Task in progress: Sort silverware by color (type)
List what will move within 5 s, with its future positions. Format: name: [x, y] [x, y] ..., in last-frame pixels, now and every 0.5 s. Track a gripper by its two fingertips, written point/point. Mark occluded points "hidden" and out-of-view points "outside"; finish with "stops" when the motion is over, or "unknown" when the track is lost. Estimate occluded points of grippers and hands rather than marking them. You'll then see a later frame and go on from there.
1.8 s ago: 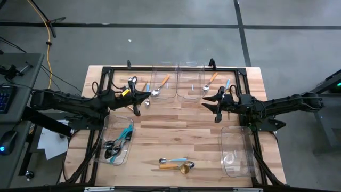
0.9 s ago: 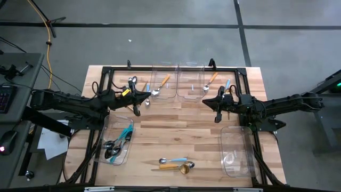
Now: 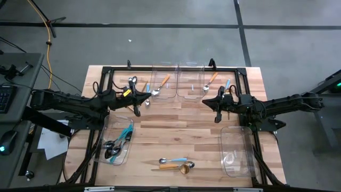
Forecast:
wooden-handled spoon: [131, 90] [131, 90] [131, 90] [131, 90] [131, 90] [131, 90] [130, 89] [132, 85] [139, 83] [141, 90] [141, 92]
robot's left gripper: [152, 94]/[152, 94] [150, 84]/[150, 84] [130, 73]/[133, 75] [131, 80]/[135, 83] [130, 85]/[134, 87] [130, 88]/[135, 89] [132, 88]/[134, 88] [133, 83]/[133, 83] [145, 78]/[145, 78] [143, 91]/[143, 91] [142, 90]/[142, 90]

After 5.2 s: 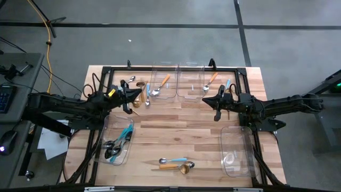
wooden-handled spoon: [141, 92] [141, 91] [155, 76] [161, 66] [163, 74] [163, 80] [162, 83] stops
robot's left gripper: [142, 90]/[142, 90] [142, 88]/[142, 88] [155, 73]/[155, 73] [161, 64]/[161, 64] [166, 72]/[166, 72] [166, 78]/[166, 78] [163, 79]/[163, 79] [162, 81]/[162, 81] [161, 80]/[162, 81] [160, 69]/[163, 71] [160, 80]/[161, 84]

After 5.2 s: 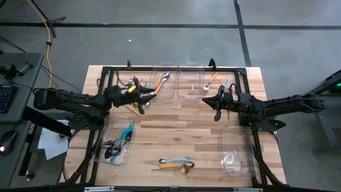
robot's right gripper: [202, 99]/[202, 99] [202, 99]/[202, 99] [202, 98]/[202, 98] [202, 98]/[202, 98] [202, 98]/[202, 98] [202, 98]/[202, 98] [202, 98]/[202, 98] [202, 98]/[202, 98] [204, 90]/[204, 90] [212, 69]/[215, 68] [215, 72]/[218, 72]

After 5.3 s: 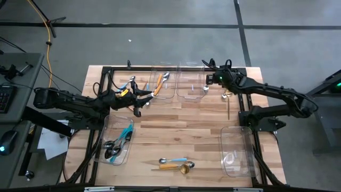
robot's right gripper: [213, 74]/[216, 74] [214, 77]/[217, 77] [213, 82]/[216, 82] [208, 82]/[211, 82] [208, 82]/[211, 83] [209, 82]/[211, 83] [208, 81]/[210, 82] [209, 80]/[211, 81] [214, 83]/[216, 83] [215, 80]/[218, 80] [214, 79]/[217, 80]

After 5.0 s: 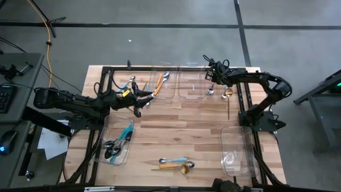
wooden-handled spoon: [214, 84] [214, 84] [214, 84] [216, 86] [217, 88] [218, 88] [218, 88] [219, 88] [212, 88] [202, 89] [191, 90]
robot's right gripper: [214, 79]/[217, 80] [214, 80]/[216, 81] [215, 81]/[217, 81] [215, 84]/[217, 84] [219, 86]/[221, 86] [216, 88]/[219, 89] [216, 89]/[218, 90] [219, 89]/[219, 89] [219, 86]/[219, 86] [214, 81]/[214, 81] [194, 88]/[194, 88]

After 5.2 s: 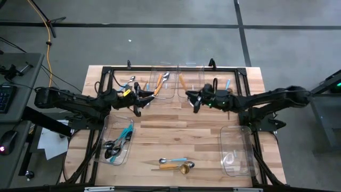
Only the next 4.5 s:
wooden-handled spoon: [186, 90] [178, 99] [176, 105] [174, 108] [173, 108] [169, 109] [169, 109] [166, 105] [164, 100] [164, 98]
robot's left gripper: [154, 94]/[155, 97] [167, 98]/[167, 102] [170, 102]/[170, 106] [170, 103]/[170, 107] [170, 103]/[169, 107] [169, 103]/[169, 107] [169, 104]/[169, 106] [168, 101]/[168, 103] [166, 98]/[166, 99] [165, 94]/[166, 96]
robot's right gripper: [186, 92]/[186, 92] [177, 100]/[177, 100] [176, 108]/[176, 108] [173, 109]/[173, 109] [173, 110]/[173, 110] [170, 111]/[170, 111] [170, 111]/[170, 111] [173, 108]/[174, 104] [180, 108]/[182, 103] [194, 107]/[196, 103]

